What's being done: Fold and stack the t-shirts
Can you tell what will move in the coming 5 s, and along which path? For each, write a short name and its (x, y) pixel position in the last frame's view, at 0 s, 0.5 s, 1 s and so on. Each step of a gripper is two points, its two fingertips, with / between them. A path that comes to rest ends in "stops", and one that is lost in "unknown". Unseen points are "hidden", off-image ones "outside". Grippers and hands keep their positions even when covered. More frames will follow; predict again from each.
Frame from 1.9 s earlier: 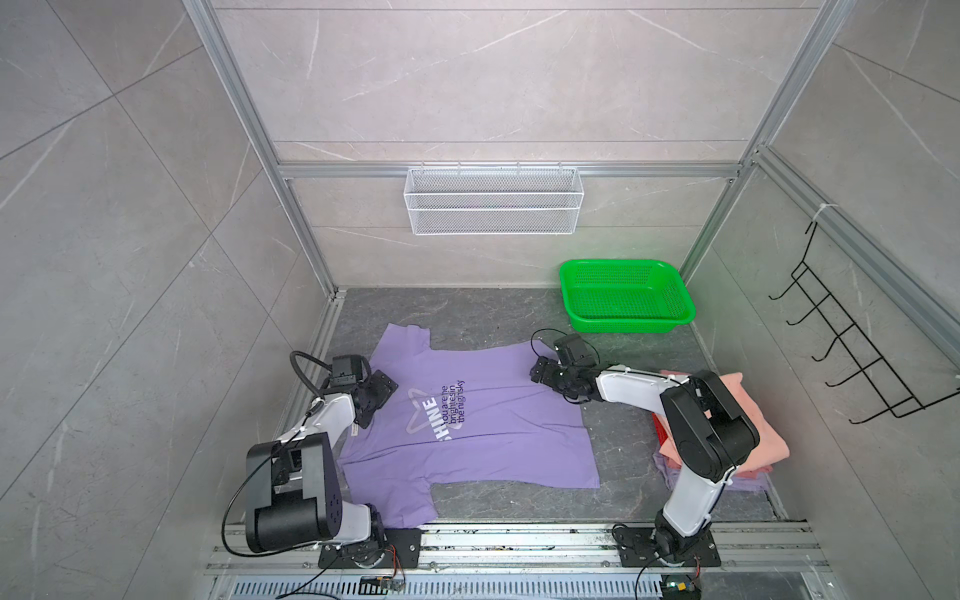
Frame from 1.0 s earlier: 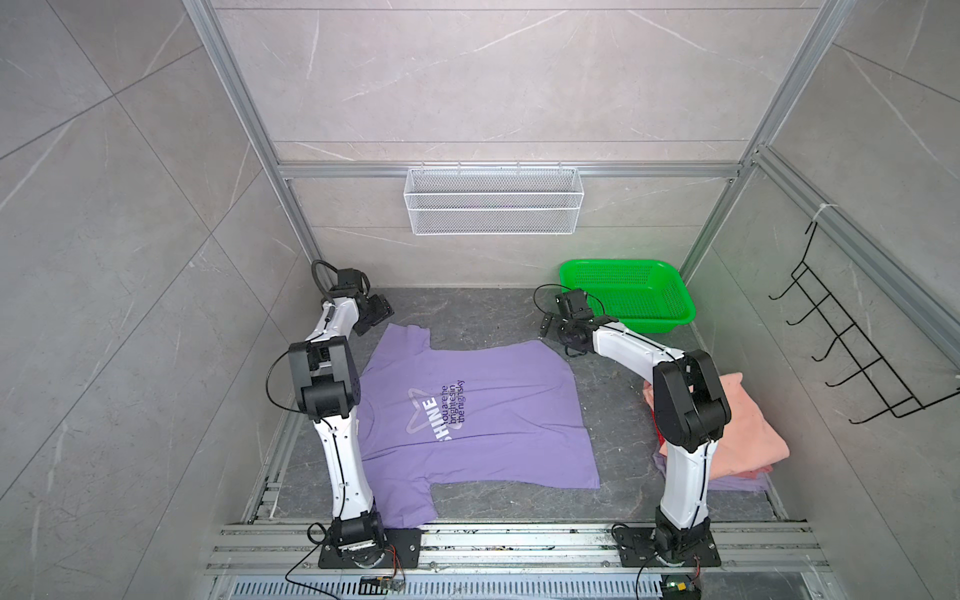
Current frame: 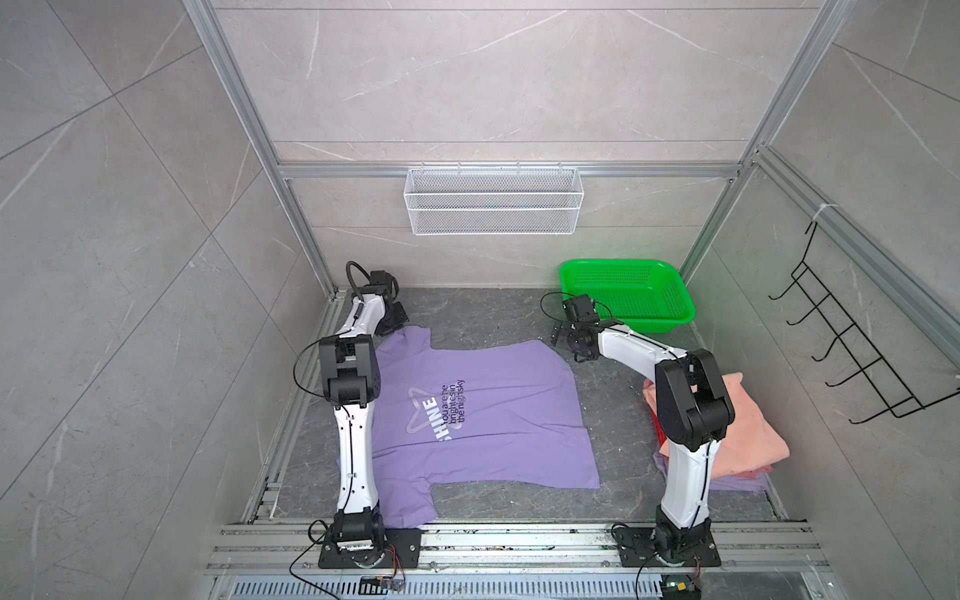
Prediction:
robot's left gripper: (394, 328)/(398, 326) (392, 330)/(392, 330) (389, 331)/(389, 331) (383, 319)/(383, 319) (376, 311)/(377, 311) (379, 310)/(379, 310) (379, 311)/(379, 311) (379, 313)/(380, 313) (372, 332)/(372, 332) (372, 381)/(372, 381) (369, 406)/(370, 406)
robot's right gripper: (556, 337)/(584, 346) (545, 340)/(569, 347) (539, 342)/(554, 346) (549, 336)/(550, 336) (546, 317)/(554, 318) (525, 326)/(539, 326) (528, 335)/(533, 334) (536, 330)/(537, 330) (548, 341)/(549, 341) (556, 359)/(557, 359) (561, 377)/(584, 374)

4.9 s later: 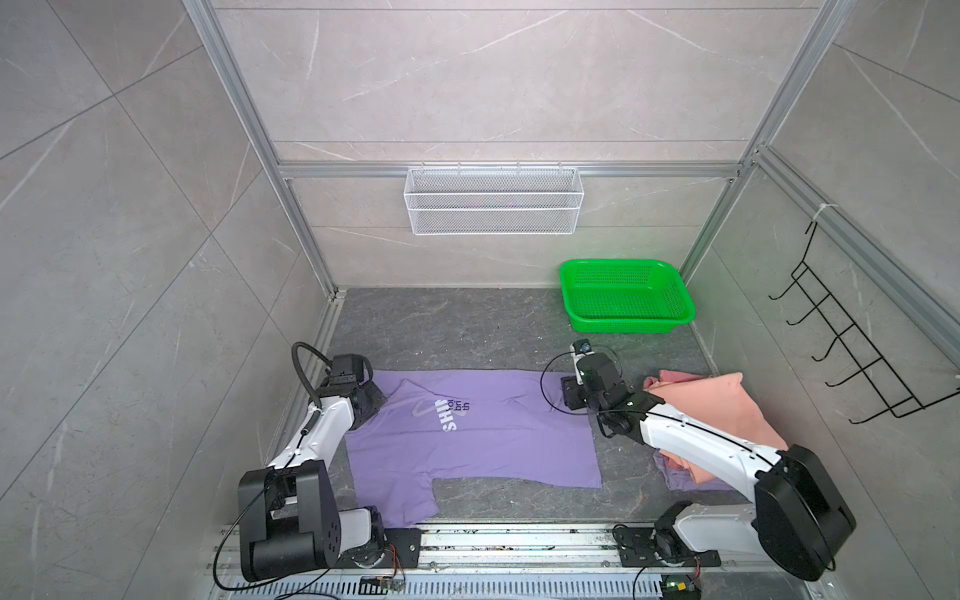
robot's left gripper: (369, 405)/(369, 405) (370, 406)/(370, 406) (370, 406)/(370, 405) (370, 405)/(371, 405) (370, 404)/(370, 404) (370, 341)/(370, 340) (377, 314)/(377, 313) (383, 332)/(383, 332) (374, 369)/(374, 369) (369, 384)/(375, 381) (385, 384)/(404, 372)
robot's right gripper: (561, 382)/(584, 377) (559, 385)/(582, 389) (565, 414)/(582, 422) (565, 415)/(570, 417) (564, 399)/(565, 399) (565, 329)/(566, 330) (571, 326)/(572, 327) (568, 335)/(569, 336) (569, 354)/(570, 355) (570, 365)/(578, 369) (555, 347)/(570, 353)

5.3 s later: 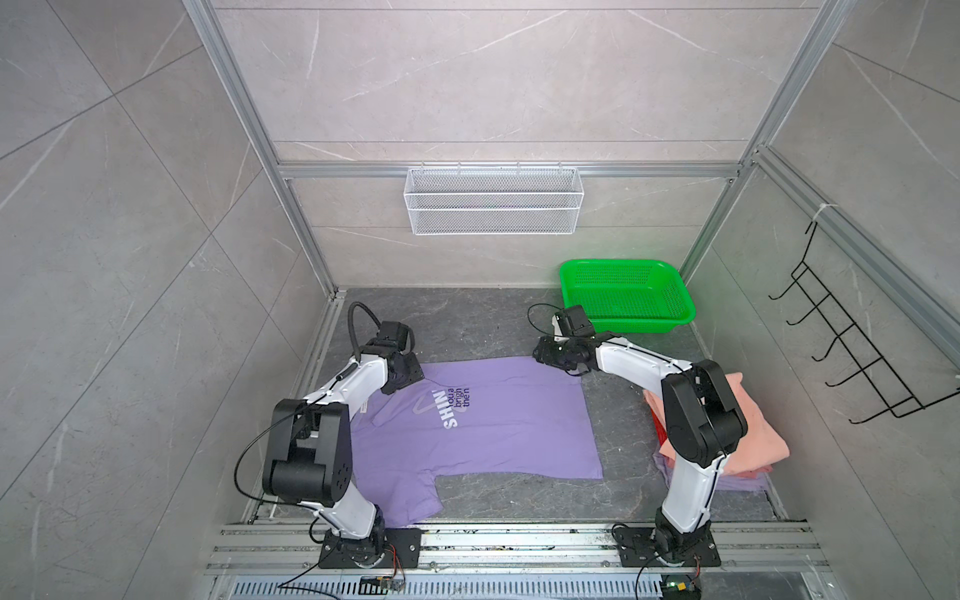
purple printed t-shirt: (463, 427) (463, 427) (463, 427) (463, 427) (463, 427) (462, 421) (454, 391) (449, 372) stops
robot's left gripper: (400, 380)/(418, 371) (406, 376)/(413, 372) (415, 375)/(415, 375) (426, 405)/(443, 396) (403, 388)/(420, 376) (404, 388)/(419, 375) (397, 351)/(408, 338) (379, 349)/(393, 336) (364, 434)/(379, 417) (359, 466)/(373, 447) (365, 464)/(373, 452)
robot's right gripper: (533, 353)/(548, 358) (531, 352)/(545, 357) (532, 354)/(546, 359) (536, 361)/(550, 366) (535, 361)/(549, 365) (530, 360)/(543, 366) (505, 319)/(517, 325) (511, 318)/(525, 322) (553, 347)/(572, 354) (562, 388)/(584, 396) (566, 393)/(588, 402)

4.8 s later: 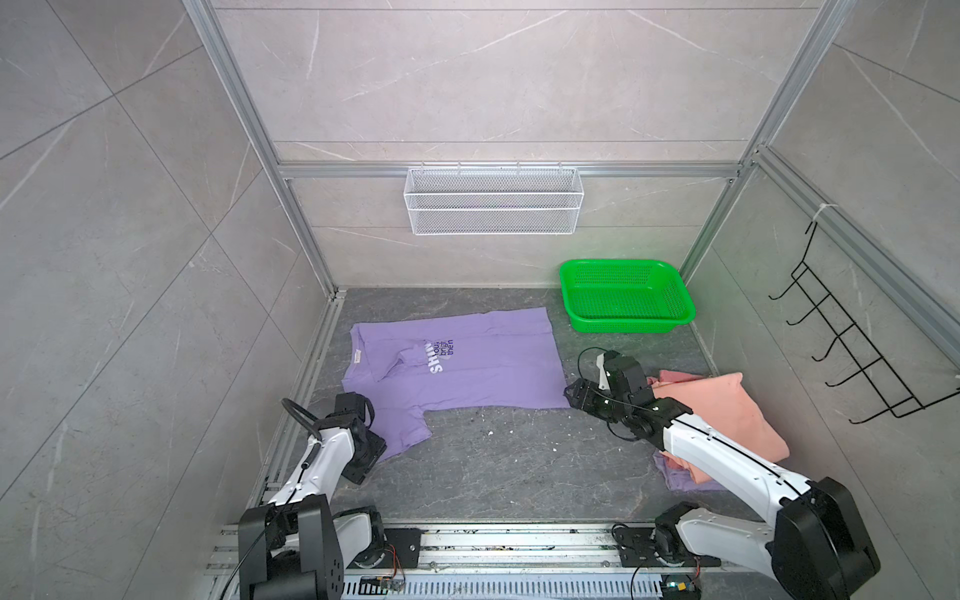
purple printed t-shirt: (449, 372) (449, 372) (449, 372) (449, 371) (453, 370) (457, 364) (461, 358) stops
robot's left gripper: (363, 472)/(375, 454) (370, 453)/(372, 450) (375, 434)/(376, 434) (379, 424)/(379, 424) (370, 420)/(370, 420) (373, 375)/(374, 374) (371, 345)/(371, 345) (372, 337)/(372, 337) (356, 321)/(368, 311) (399, 378)/(410, 366) (407, 384)/(415, 373)
robot's right gripper: (565, 391)/(586, 400) (567, 397)/(589, 407) (563, 408)/(584, 420) (557, 402)/(563, 406) (570, 408)/(571, 408) (558, 371)/(559, 371) (559, 348)/(560, 349) (558, 349)/(559, 349) (554, 327)/(569, 337) (558, 351)/(578, 360) (559, 390)/(580, 398)

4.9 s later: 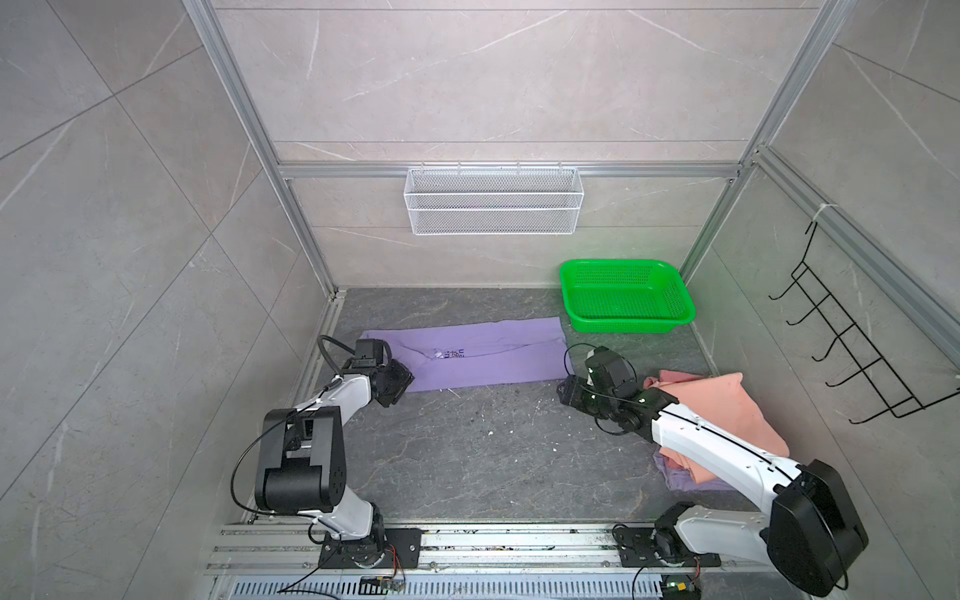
purple printed t-shirt: (462, 355) (462, 355) (462, 355) (462, 355) (463, 356) (469, 357) (474, 381) (475, 401) (475, 409) (481, 399) (491, 386)
robot's left gripper: (406, 386)/(414, 375) (413, 373)/(415, 369) (418, 341)/(418, 341) (413, 331)/(425, 321) (399, 378)/(413, 363) (394, 370)/(407, 354) (404, 331)/(415, 317) (430, 322)/(443, 309) (441, 352)/(458, 340) (461, 337)/(477, 326) (480, 323)/(495, 312)
robot's right gripper: (558, 388)/(578, 397) (560, 392)/(581, 400) (560, 393)/(582, 402) (550, 374)/(572, 382) (505, 331)/(524, 337) (498, 342)/(516, 348) (477, 400)/(496, 405) (472, 416)/(498, 417) (482, 418)/(508, 418) (486, 426)/(509, 430) (510, 406)/(531, 414)

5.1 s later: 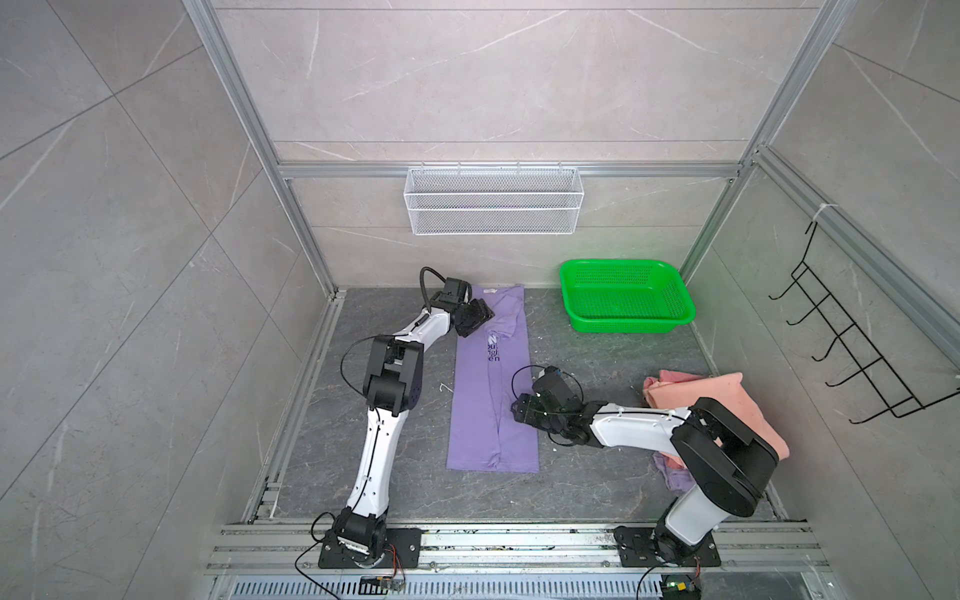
purple printed t-shirt: (494, 384) (494, 385) (494, 385) (494, 385) (494, 388) (494, 387) (493, 362) (492, 356) (491, 350) stops
robot's left gripper: (481, 323)/(496, 312) (465, 342)/(482, 332) (445, 442)/(462, 434) (451, 465)/(463, 459) (460, 466)/(460, 466) (460, 467)/(460, 467) (474, 386)/(474, 386) (466, 351)/(467, 351) (459, 333)/(465, 327) (429, 335)/(441, 323) (432, 403)/(446, 388)
robot's right gripper: (512, 407)/(534, 415) (529, 412)/(551, 419) (537, 458)/(560, 465) (531, 460)/(549, 468) (535, 467)/(538, 468) (529, 467)/(529, 467) (517, 391)/(518, 391) (523, 357)/(524, 357) (517, 337)/(527, 342) (531, 336)/(548, 346) (524, 399)/(542, 412)

